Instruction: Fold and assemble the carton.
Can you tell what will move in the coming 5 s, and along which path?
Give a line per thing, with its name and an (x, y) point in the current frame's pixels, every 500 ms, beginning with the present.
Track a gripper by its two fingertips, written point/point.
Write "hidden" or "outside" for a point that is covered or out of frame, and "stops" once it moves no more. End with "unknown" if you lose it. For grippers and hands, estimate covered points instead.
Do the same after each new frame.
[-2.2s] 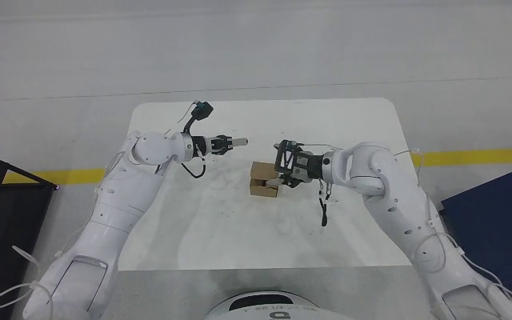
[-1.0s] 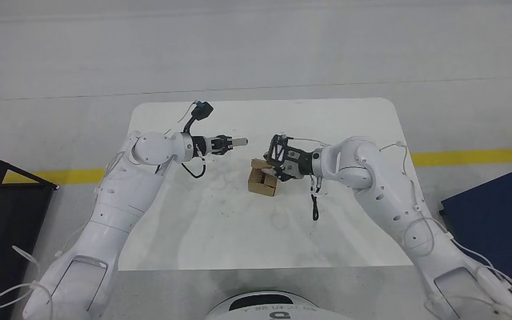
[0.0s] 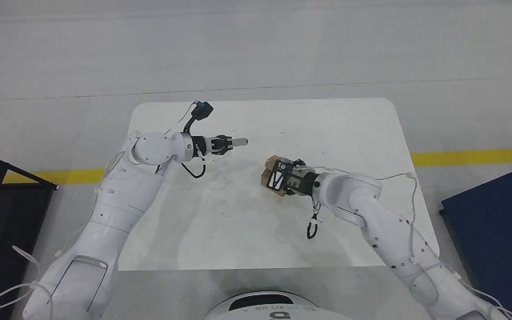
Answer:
robot's left gripper: (224, 145)/(248, 142) (224, 145)/(248, 142) (226, 146)/(250, 143) (234, 170)/(259, 176) (240, 172)/(267, 180) stops
robot's right gripper: (271, 185)/(282, 156) (271, 181)/(291, 140) (279, 170)/(302, 139) (282, 162)/(303, 140) (280, 168)/(300, 145) (278, 169)/(297, 147) (278, 169)/(296, 148) (278, 170)/(296, 149) (279, 167)/(296, 149) (281, 166)/(296, 151) (280, 166)/(293, 152)

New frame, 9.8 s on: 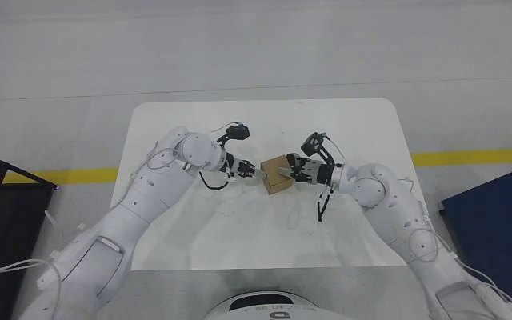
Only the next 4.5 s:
small brown cardboard carton: (277, 174) (278, 173) (280, 173) (281, 173) (282, 173) (282, 173) (282, 173) (282, 170) (283, 172) (291, 181)
robot's left gripper: (235, 168)/(266, 176) (236, 163)/(267, 169) (237, 163)/(269, 174) (242, 159)/(273, 168) (221, 151)/(250, 153) (223, 153)/(252, 155) (241, 142)/(268, 147) (252, 135)/(279, 138) (270, 148)/(297, 155) (277, 158)/(304, 166)
robot's right gripper: (276, 171)/(287, 158) (278, 171)/(297, 150) (280, 168)/(299, 148) (288, 158)/(296, 148) (278, 165)/(279, 165) (278, 166)/(279, 166) (297, 177)/(297, 177) (290, 180)/(290, 180) (326, 174)/(327, 174) (330, 175)/(330, 174)

